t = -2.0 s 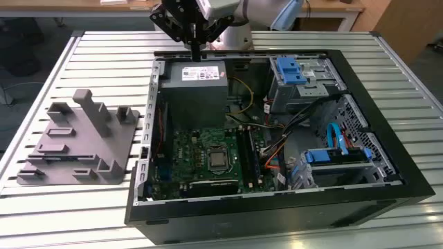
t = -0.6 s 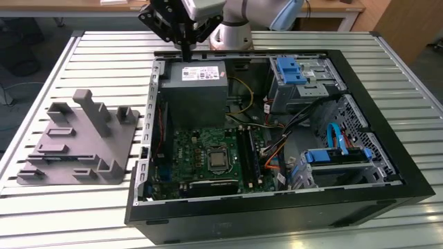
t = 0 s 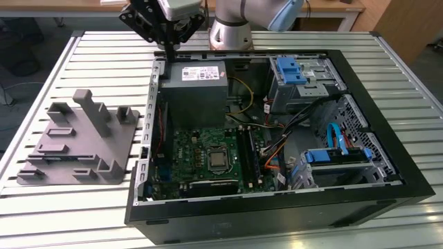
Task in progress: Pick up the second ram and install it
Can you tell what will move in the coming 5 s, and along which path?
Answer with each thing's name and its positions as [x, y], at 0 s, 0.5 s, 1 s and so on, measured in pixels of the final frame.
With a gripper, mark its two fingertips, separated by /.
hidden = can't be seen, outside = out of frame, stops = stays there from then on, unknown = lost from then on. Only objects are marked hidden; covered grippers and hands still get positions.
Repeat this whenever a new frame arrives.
gripper: [174, 63]/[174, 63] [162, 64]/[162, 64] [153, 64]/[153, 64] [147, 65]/[147, 65] [144, 65]/[144, 65] [140, 66]/[140, 66] [138, 66]/[138, 66] [135, 67]/[135, 67] [133, 68]/[133, 68] [130, 68]/[130, 68] [127, 69]/[127, 69]

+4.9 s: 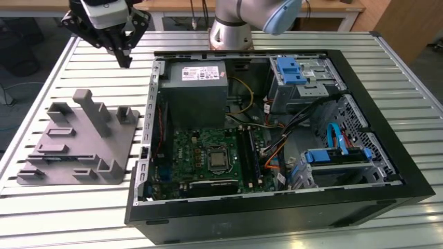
gripper: [128, 69]/[128, 69] [126, 69]/[125, 69] [123, 70]/[123, 70] [120, 71]/[120, 71] [118, 71]/[118, 71] [117, 72]/[116, 72] [115, 73]/[115, 73] [114, 75]/[114, 75] [113, 76]/[113, 76] stops

